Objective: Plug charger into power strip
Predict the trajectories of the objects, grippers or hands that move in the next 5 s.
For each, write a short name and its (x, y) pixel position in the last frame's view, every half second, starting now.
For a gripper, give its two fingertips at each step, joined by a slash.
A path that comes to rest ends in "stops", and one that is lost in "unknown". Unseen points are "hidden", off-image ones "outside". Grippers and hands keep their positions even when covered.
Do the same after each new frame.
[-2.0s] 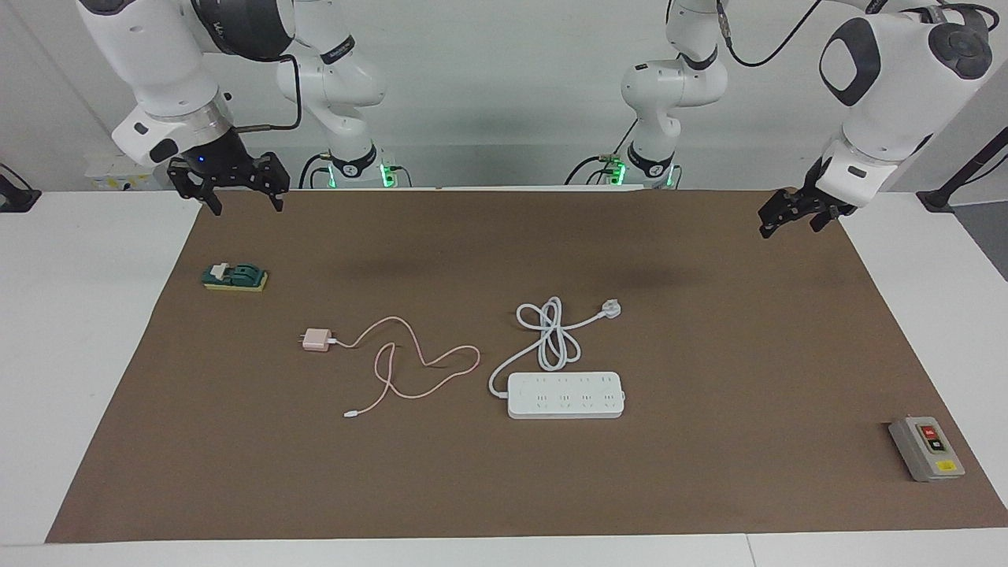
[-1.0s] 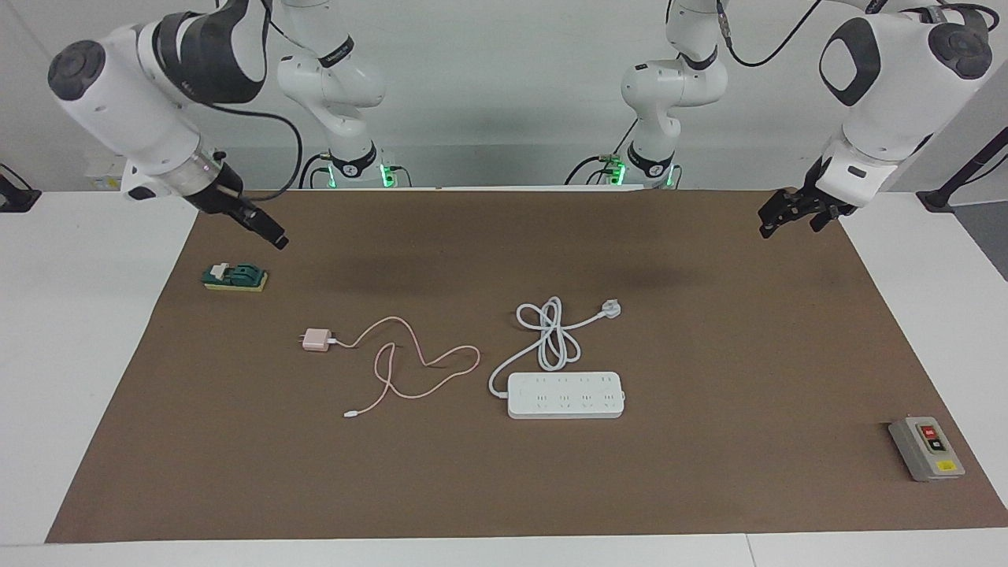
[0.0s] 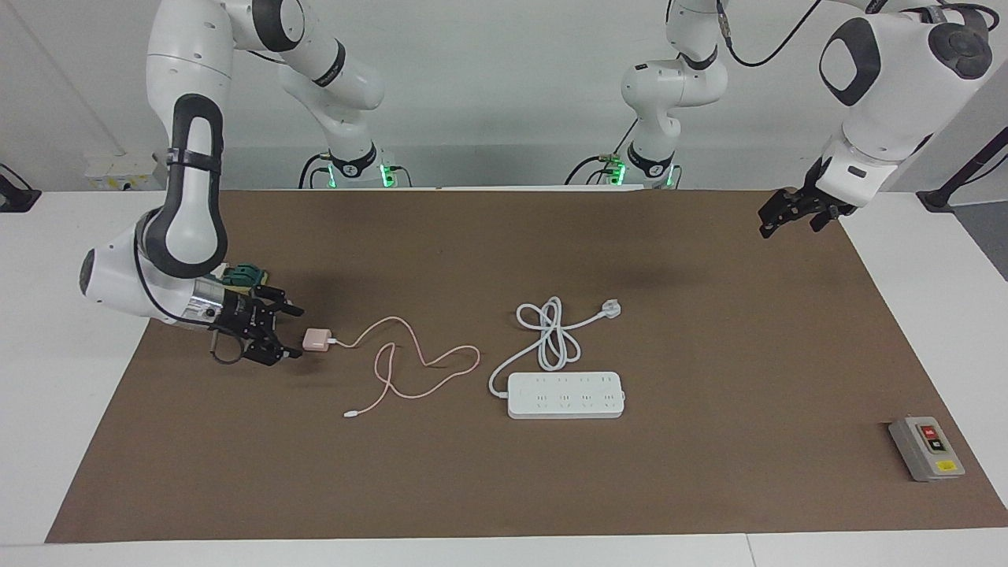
pink charger with cable: (317, 339) (317, 339) (317, 338) (331, 336) (400, 322) (519, 304) (594, 293) (590, 299) (587, 301) (580, 297) (574, 294)
robot's right gripper: (302, 315)/(300, 354) (311, 318)/(311, 356) (316, 323)/(316, 357) (327, 331)/(328, 350) (393, 318)/(394, 341) (512, 304)/(512, 327) (587, 289)/(591, 309) (584, 295)/(587, 316) (581, 296)/(584, 316) (578, 291)/(583, 312) (563, 291)/(567, 312)

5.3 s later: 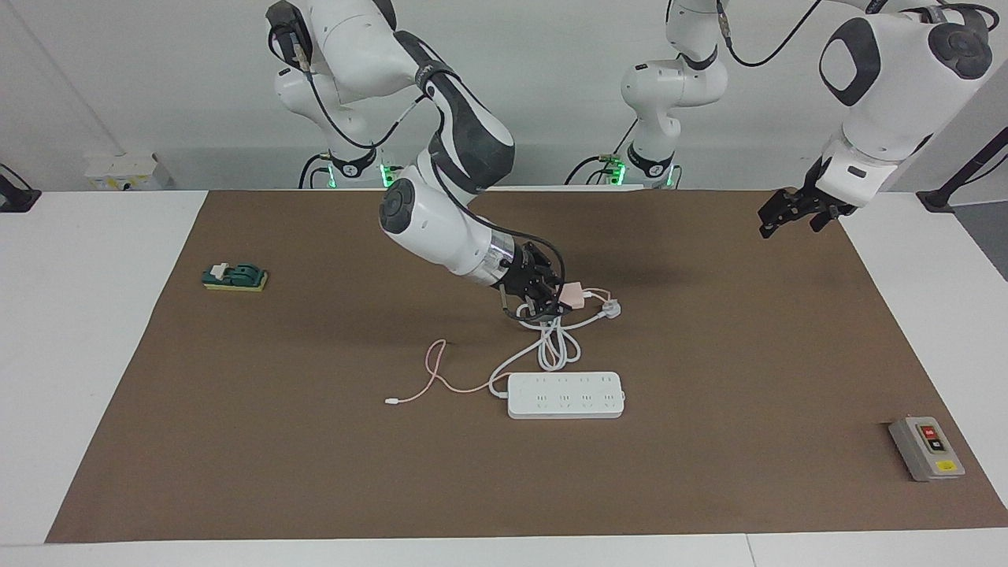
robot's left gripper: (766, 233)/(813, 227) (766, 233)/(812, 227) (725, 232)/(760, 239) (683, 268)/(700, 288) (647, 296)/(646, 315) (611, 288)/(608, 309) (589, 287)/(588, 313) (576, 283)/(577, 310) (569, 280)/(569, 307) (566, 286)/(566, 298) (569, 286)/(569, 295)

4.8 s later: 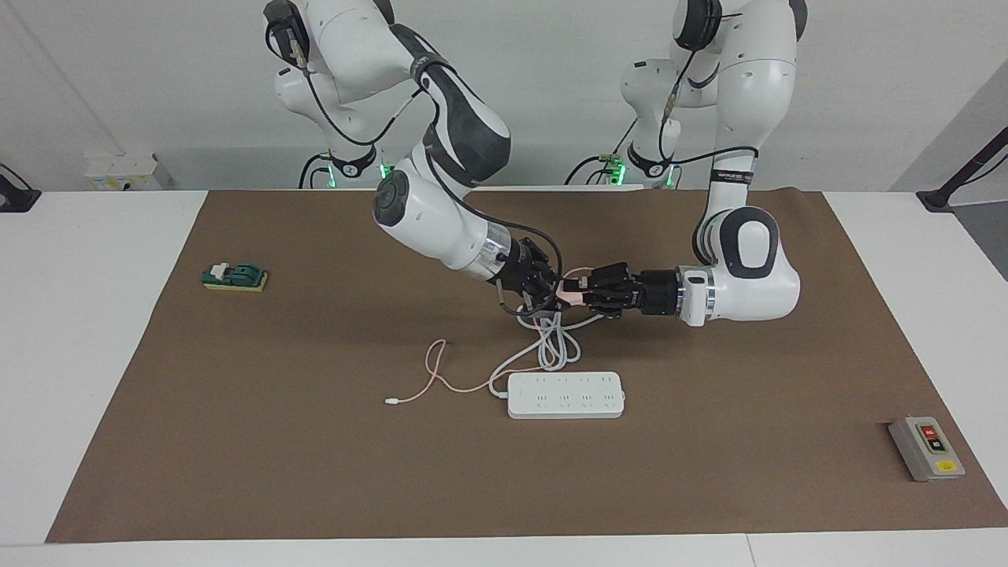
pink charger with cable: (572, 291) (617, 305) (658, 333) (650, 354) (648, 370) (645, 380) (633, 380) (622, 378) (614, 367) stops
robot's left gripper: (567, 287)/(566, 296) (614, 300)/(615, 307) (655, 327)/(661, 335) (644, 348)/(654, 356) (647, 367)/(658, 378) (639, 375)/(649, 387) (635, 377)/(643, 389) (620, 374)/(627, 386) (615, 363)/(622, 375) stops
robot's right gripper: (561, 286)/(566, 307) (556, 279)/(562, 317) (512, 292)/(512, 338) (442, 283)/(447, 327) (353, 273)/(381, 300) (284, 271)/(333, 278) (243, 252)/(300, 251) (238, 226)/(294, 226) (230, 216)/(286, 214) (229, 210)/(285, 211) (227, 205)/(283, 206)

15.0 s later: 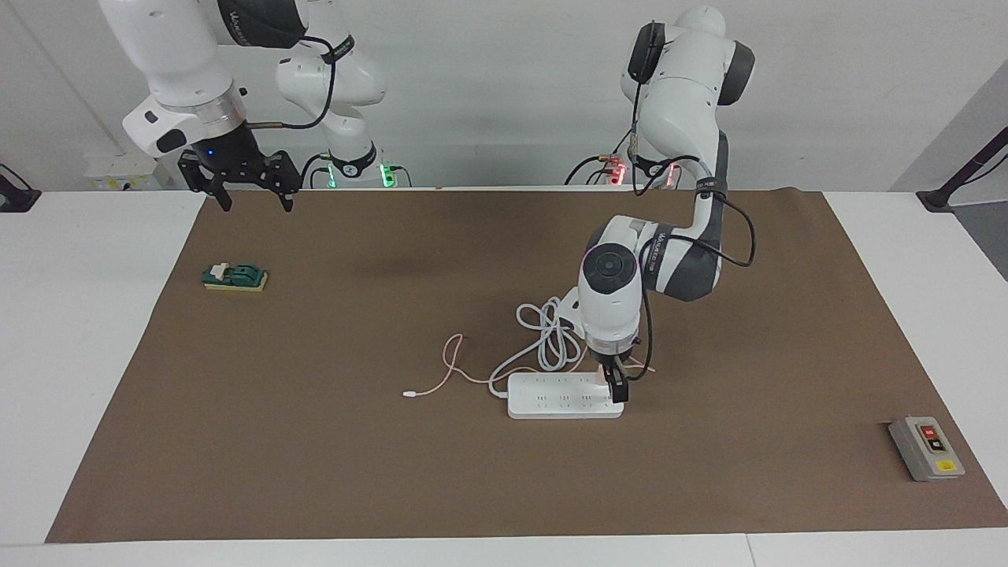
robot's left gripper: (604, 353)/(616, 394) (600, 354)/(615, 394) (600, 354)/(615, 394) (600, 354)/(615, 394) (594, 356)/(617, 395) (691, 336)/(717, 375) (684, 313)/(718, 351) (752, 261)/(809, 271) (790, 205)/(840, 199) (792, 210)/(840, 201) (791, 216)/(839, 207)

